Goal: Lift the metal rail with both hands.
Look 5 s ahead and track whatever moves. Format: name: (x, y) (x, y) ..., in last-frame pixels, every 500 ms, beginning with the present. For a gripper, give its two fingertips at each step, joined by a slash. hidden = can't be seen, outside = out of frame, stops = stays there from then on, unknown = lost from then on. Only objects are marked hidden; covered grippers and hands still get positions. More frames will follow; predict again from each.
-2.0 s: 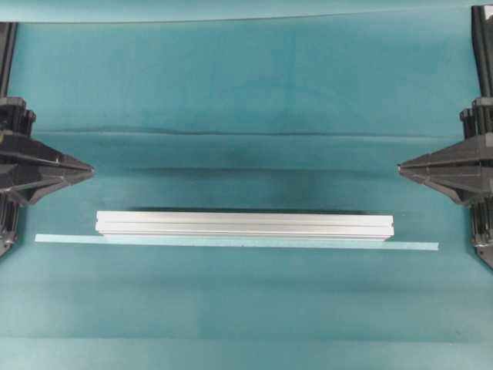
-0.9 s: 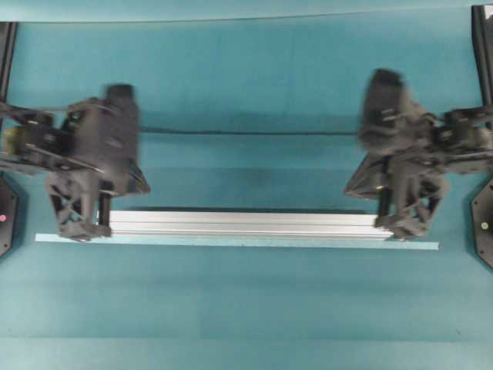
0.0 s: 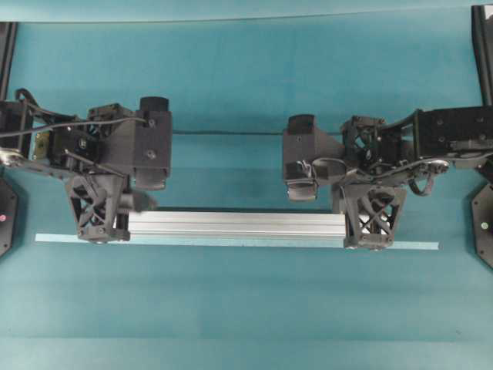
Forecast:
silver metal rail: (245, 225) (245, 225) (245, 225) (245, 225) (245, 225) (245, 225) (245, 225) (245, 225) (245, 224) (247, 217) (249, 205)
left gripper: (157, 185)/(157, 206) (159, 180)/(159, 230) (166, 192)/(165, 240) (166, 198)/(164, 243) (169, 203)/(166, 247) (169, 206)/(167, 248) (168, 206)/(166, 249) (168, 208)/(166, 244) (166, 212)/(164, 238) (162, 206)/(161, 229) (158, 193)/(156, 218)
right gripper: (330, 196)/(330, 201) (329, 182)/(329, 228) (324, 187)/(324, 235) (321, 209)/(321, 254) (323, 212)/(323, 255) (317, 208)/(316, 251) (315, 204)/(314, 246) (317, 207)/(316, 244) (318, 213)/(317, 239) (323, 208)/(323, 231) (333, 195)/(332, 220)

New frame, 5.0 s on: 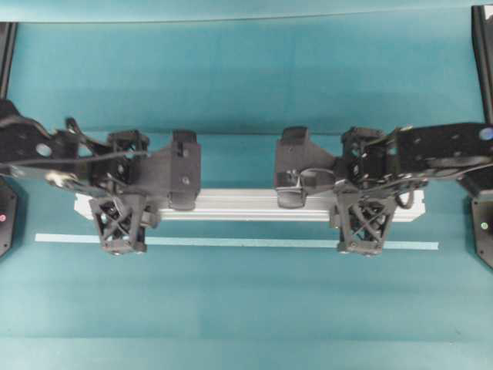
silver metal rail: (250, 204) (250, 193) (252, 178) (252, 161) (248, 141) (247, 135) (249, 150) (251, 181) (248, 196) (244, 206) (243, 217)
left gripper: (158, 193)/(156, 218) (149, 178)/(148, 207) (142, 161)/(140, 192) (130, 143)/(129, 178) (113, 122)/(112, 162) (111, 115)/(109, 157) (126, 131)/(125, 168) (147, 166)/(146, 196) (155, 183)/(153, 210) (157, 195)/(156, 219) (162, 206)/(160, 230)
right gripper: (333, 194)/(332, 220) (341, 181)/(341, 210) (353, 166)/(352, 197) (366, 146)/(365, 181) (374, 126)/(373, 167) (375, 120)/(373, 162) (366, 137)/(365, 174) (346, 169)/(345, 199) (336, 186)/(334, 212) (325, 196)/(324, 220) (320, 207)/(319, 230)

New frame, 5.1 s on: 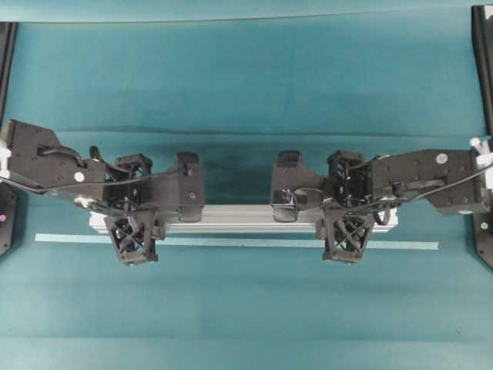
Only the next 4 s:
left gripper: (163, 208)/(161, 231) (162, 211)/(161, 234) (163, 213)/(161, 235) (165, 214)/(164, 236) (167, 211)/(165, 237) (167, 206)/(165, 240) (167, 201)/(166, 244) (161, 176)/(160, 221) (156, 160)/(157, 207)
right gripper: (320, 209)/(319, 231) (317, 212)/(317, 234) (317, 214)/(316, 236) (319, 215)/(318, 236) (320, 214)/(319, 239) (320, 211)/(318, 245) (320, 208)/(317, 251) (330, 181)/(327, 226) (337, 163)/(333, 210)

